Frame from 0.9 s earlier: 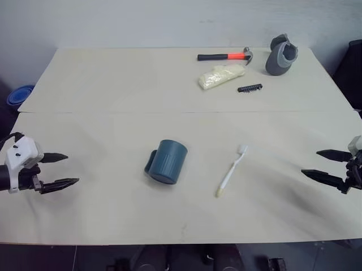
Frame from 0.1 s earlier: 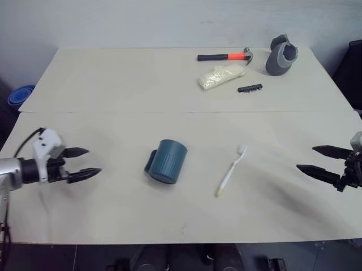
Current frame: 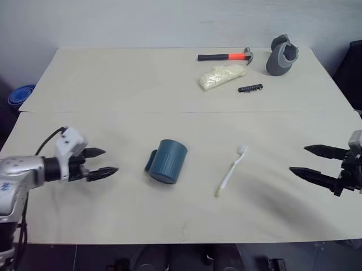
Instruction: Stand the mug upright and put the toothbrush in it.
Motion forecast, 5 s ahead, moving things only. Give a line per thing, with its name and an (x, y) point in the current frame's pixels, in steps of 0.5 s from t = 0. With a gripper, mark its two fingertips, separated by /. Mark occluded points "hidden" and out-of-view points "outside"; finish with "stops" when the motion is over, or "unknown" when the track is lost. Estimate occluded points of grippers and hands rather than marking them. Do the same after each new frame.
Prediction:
blue mug: (167, 162) (170, 162) (172, 164) (174, 167) (182, 157) (191, 148) (186, 144) (176, 145) (172, 146) (161, 148) (154, 150)
white toothbrush: (232, 170) (232, 170) (234, 170) (236, 171) (236, 171) (236, 171) (236, 171) (236, 171) (232, 170) (223, 168) (215, 168)
left gripper: (106, 152)/(119, 169) (140, 159)/(147, 167) (159, 159)/(160, 168) (166, 155)/(161, 169) (170, 142)/(170, 155) (174, 130)/(179, 141) (160, 123)/(172, 138) (145, 127)/(162, 143) (136, 145)/(151, 160) (121, 164)/(123, 191) (123, 157)/(125, 185)
right gripper: (304, 148)/(289, 168) (266, 151)/(259, 183) (251, 152)/(246, 189) (251, 152)/(245, 189) (253, 151)/(246, 184) (255, 151)/(246, 179) (255, 153)/(243, 176) (254, 154)/(239, 174) (252, 153)/(238, 165) (228, 151)/(225, 152) (218, 153)/(214, 153)

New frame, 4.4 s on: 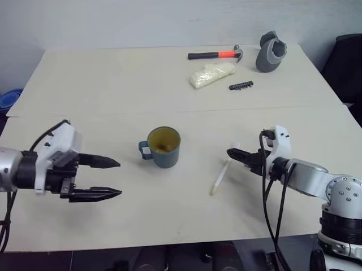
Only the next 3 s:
blue mug: (163, 147) (156, 149) (148, 151) (143, 152) (145, 150) (144, 151) (143, 151)
white toothbrush: (225, 168) (217, 168) (208, 167) (201, 167) (209, 154) (168, 142) (129, 142)
left gripper: (120, 165)/(122, 192) (122, 159)/(124, 186) (125, 152)/(127, 181) (127, 147)/(129, 176) (127, 147)/(130, 174) (112, 143)/(120, 167) (100, 139)/(112, 160)
right gripper: (230, 151)/(227, 151) (220, 153)/(217, 153) (209, 154)/(206, 154) (201, 156)/(198, 155) (208, 143)/(205, 142) (172, 121)/(166, 126) (145, 102)/(133, 116)

